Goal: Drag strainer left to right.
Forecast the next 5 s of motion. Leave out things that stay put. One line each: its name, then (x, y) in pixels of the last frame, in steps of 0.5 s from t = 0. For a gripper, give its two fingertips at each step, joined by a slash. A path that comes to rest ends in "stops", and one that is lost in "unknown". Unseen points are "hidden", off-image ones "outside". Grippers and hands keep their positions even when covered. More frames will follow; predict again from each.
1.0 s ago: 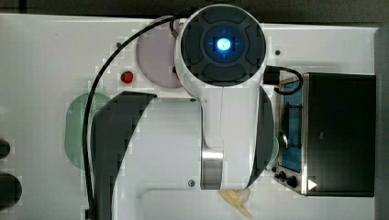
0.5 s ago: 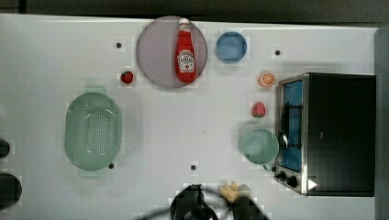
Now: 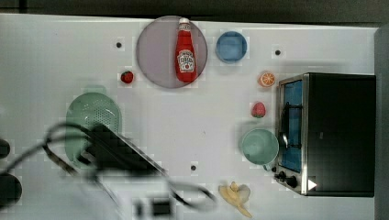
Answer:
green oval strainer: (93, 131) (93, 131) (93, 131) (93, 131) (96, 131) (102, 130) (107, 130) (128, 128) (155, 126) (178, 126) (197, 128)
robot gripper: (108, 157)/(134, 177) (77, 142)/(97, 165) (81, 136)/(100, 151) (97, 136)/(117, 137) (109, 135)/(126, 132) (119, 133)/(130, 131) (129, 132)/(135, 131) (152, 130)/(157, 130) (179, 129)/(183, 130) (202, 129)/(206, 130) (221, 130)/(225, 130)

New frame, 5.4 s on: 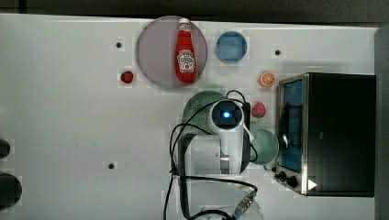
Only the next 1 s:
robot gripper: (235, 131)/(239, 131) (238, 131)/(243, 131) (230, 134)/(250, 128)

